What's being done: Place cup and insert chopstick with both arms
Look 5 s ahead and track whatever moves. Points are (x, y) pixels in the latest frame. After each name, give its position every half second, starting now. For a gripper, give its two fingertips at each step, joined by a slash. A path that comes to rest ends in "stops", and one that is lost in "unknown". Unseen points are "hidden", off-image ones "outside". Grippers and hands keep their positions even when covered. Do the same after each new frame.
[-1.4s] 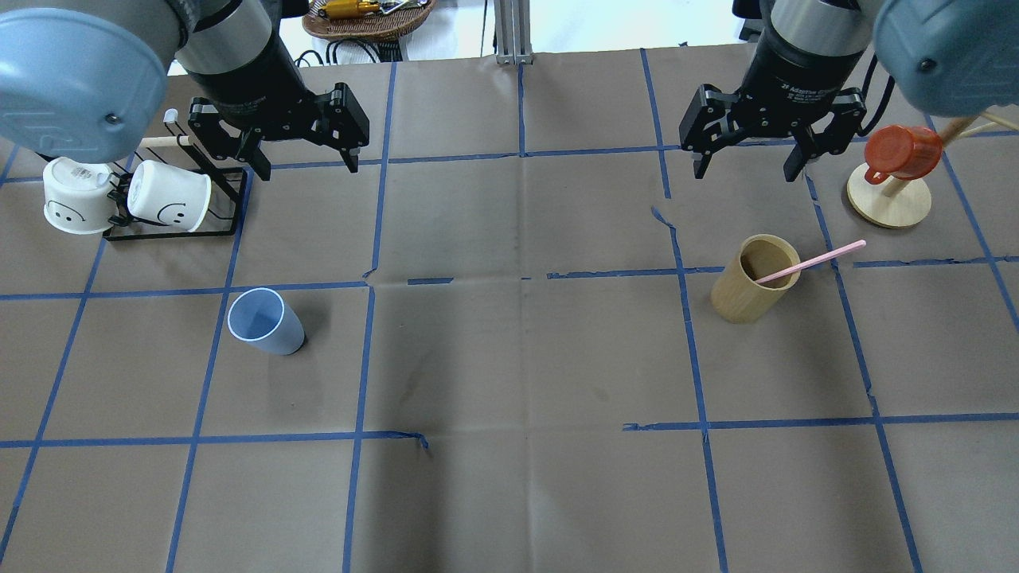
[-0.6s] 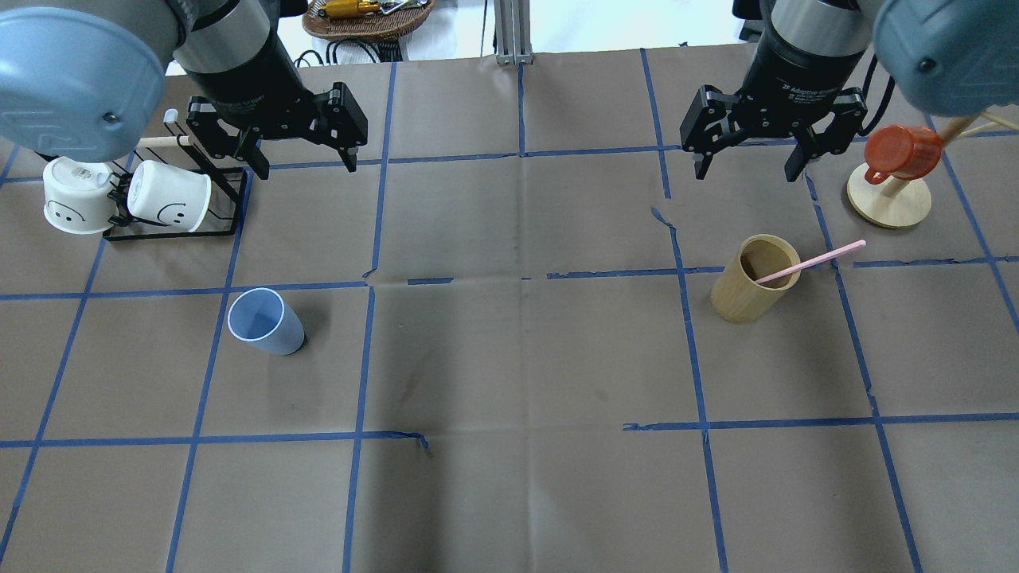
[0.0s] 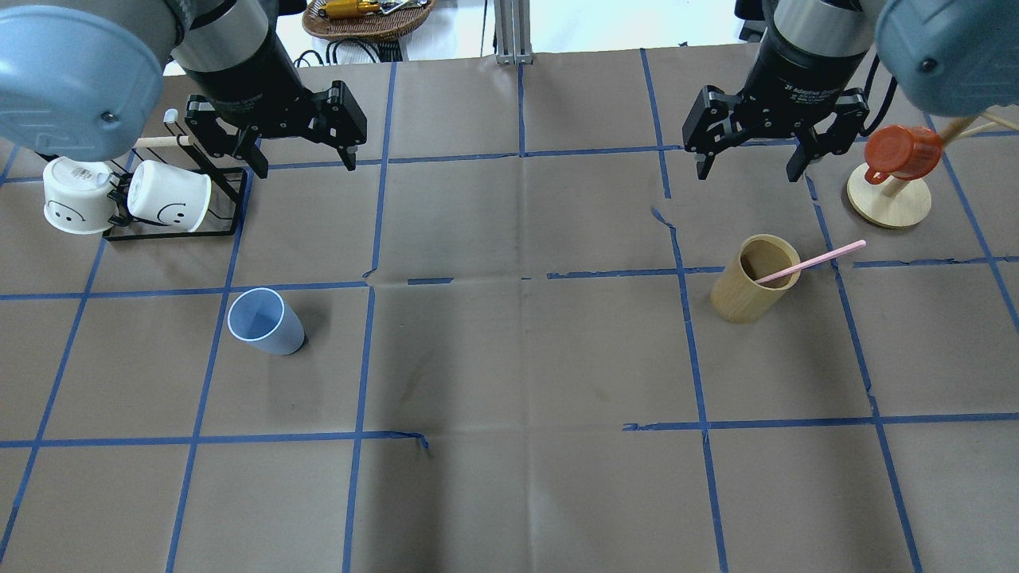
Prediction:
robot's right gripper: (704, 173)/(787, 175) (707, 171)/(789, 175) (711, 177)/(791, 173) (730, 189)/(801, 169) (778, 202)/(833, 163) (823, 222)/(865, 177) (825, 232)/(865, 188) (821, 265)/(854, 222) (817, 268)/(851, 224) (825, 258)/(845, 233) (839, 255)/(847, 245)

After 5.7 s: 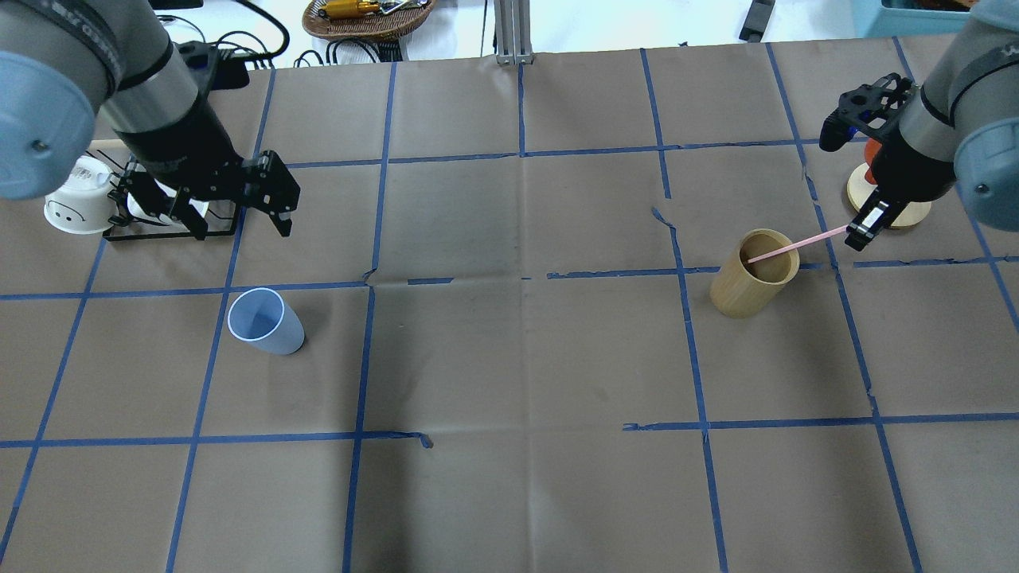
light blue cup: (266, 322) (266, 322) (266, 322) (270, 317) (279, 307) (287, 297) (392, 252) (476, 242) (507, 252) (516, 255) (516, 255)
pink chopstick: (796, 245) (808, 228) (832, 206) (852, 188) (855, 183) (858, 177) (858, 178) (857, 181) (854, 185) (858, 175) (830, 163)
robot's left gripper: (218, 266)/(292, 263) (242, 307)/(306, 304) (261, 313)/(321, 312) (268, 330)/(323, 328) (291, 326)/(301, 325) (311, 290)/(315, 290) (410, 240)/(414, 240) (511, 237)/(514, 236) (532, 251)/(537, 251) (518, 245)/(558, 240) (446, 228)/(517, 219)
robot's right gripper: (856, 240)/(858, 238) (873, 221)/(875, 219) (898, 201)/(901, 198) (935, 173)/(938, 171) (941, 165)/(944, 162) (936, 166)/(939, 164) (935, 166)/(937, 164) (933, 168)/(935, 166) (929, 172)/(932, 170) (932, 165)/(934, 162) (917, 155)/(919, 153)

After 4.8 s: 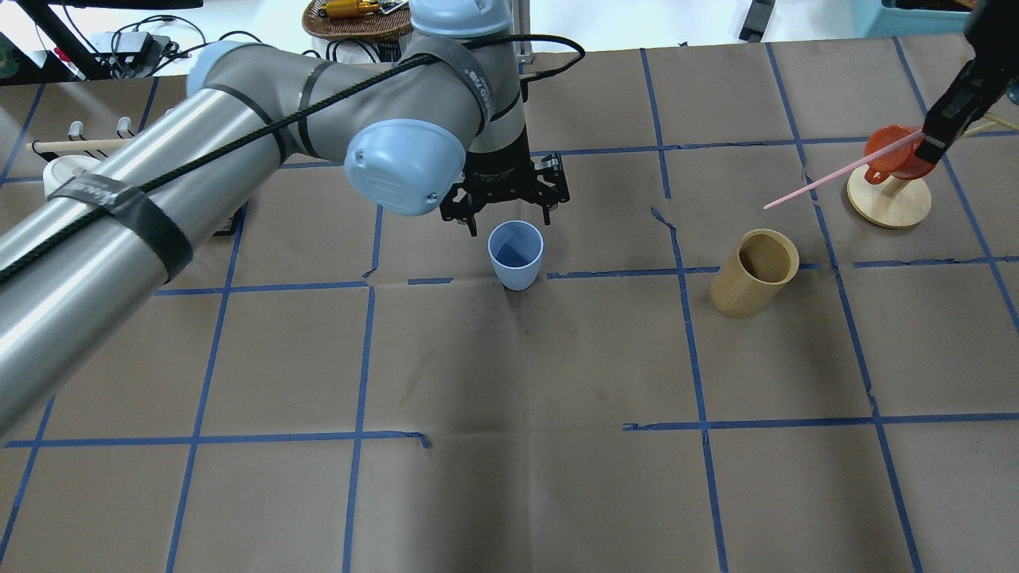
pink chopstick: (852, 166) (792, 159) (722, 160) (633, 182) (580, 205) (566, 209) (550, 219) (538, 231) (535, 247) (533, 259) (533, 259)
robot's left gripper: (478, 231)/(544, 221) (356, 227)/(433, 217) (285, 218)/(366, 213) (276, 201)/(355, 198) stops
robot's right gripper: (928, 158)/(931, 155) (873, 151)/(876, 149) (771, 149)/(774, 146) (669, 183)/(673, 181) (629, 203)/(633, 200) (611, 202)/(614, 200) (596, 212)/(599, 210) (576, 222)/(579, 220) (554, 223)/(579, 210) (544, 190)/(608, 161) (635, 174)/(708, 155)

